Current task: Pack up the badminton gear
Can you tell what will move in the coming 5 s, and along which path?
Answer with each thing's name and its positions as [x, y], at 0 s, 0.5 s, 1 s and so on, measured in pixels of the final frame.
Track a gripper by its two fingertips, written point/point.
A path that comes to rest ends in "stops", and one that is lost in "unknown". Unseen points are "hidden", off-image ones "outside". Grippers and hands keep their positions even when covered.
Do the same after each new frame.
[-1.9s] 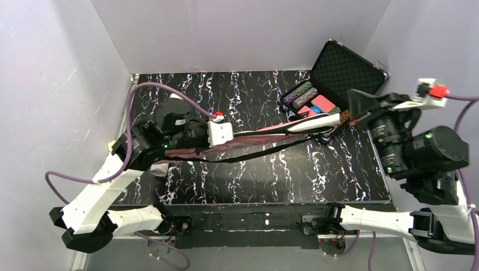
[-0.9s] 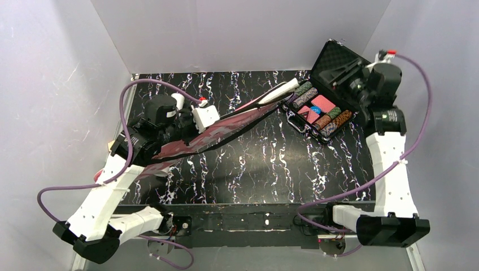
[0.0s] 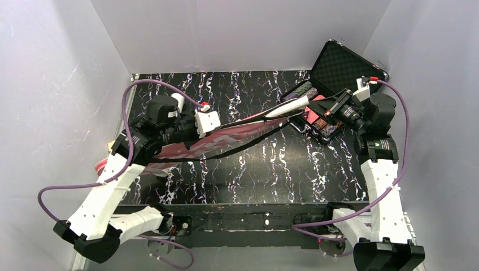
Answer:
robot's right gripper: [307, 102]/[307, 102] [294, 116]/[294, 116] [317, 110]/[321, 113] [321, 104]/[321, 104] [312, 106]/[312, 106] [309, 108]/[309, 108] [316, 99]/[316, 99] [303, 106]/[303, 106] [308, 102]/[312, 104] [285, 107]/[295, 112] [275, 125]/[282, 129]

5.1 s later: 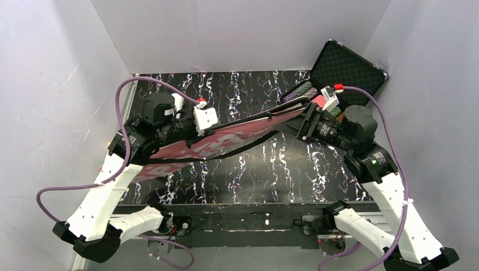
pink racket bag: [202, 144] [201, 145] [201, 145] [201, 146] [202, 147] [203, 147] [214, 149] [228, 152] [244, 157] [248, 152] [246, 152]
robot's left gripper: [215, 131]/[215, 132] [215, 131]/[215, 132] [216, 132]/[216, 132] [216, 132]/[217, 133] [216, 133]/[216, 134] [216, 136]/[216, 137] [226, 138]/[226, 139] [252, 151]/[252, 151] [266, 156]/[266, 157] [270, 141]/[270, 143] [267, 120]/[268, 140]
robot's right gripper: [274, 124]/[281, 128] [268, 112]/[272, 114] [265, 113]/[267, 114] [269, 114]/[269, 114] [297, 106]/[297, 106] [309, 110]/[309, 110] [320, 108]/[327, 114] [342, 111]/[351, 119] [342, 114]/[350, 122] [338, 113]/[346, 121] [333, 109]/[345, 122]

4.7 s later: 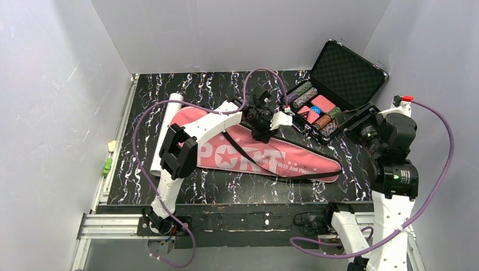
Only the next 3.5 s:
robot's left gripper: [269, 139]/[269, 143] [265, 117]/[267, 136] [197, 88]/[214, 99] [165, 123]/[183, 122] [162, 121]/[181, 120] [162, 127]/[181, 126] [169, 130]/[188, 132] [169, 129]/[188, 132]
robot's right gripper: [337, 112]/[345, 120] [332, 109]/[345, 122] [318, 114]/[333, 125] [322, 128]/[340, 135] [326, 136]/[344, 143] [316, 133]/[336, 137] [320, 128]/[339, 133] [321, 130]/[340, 134]

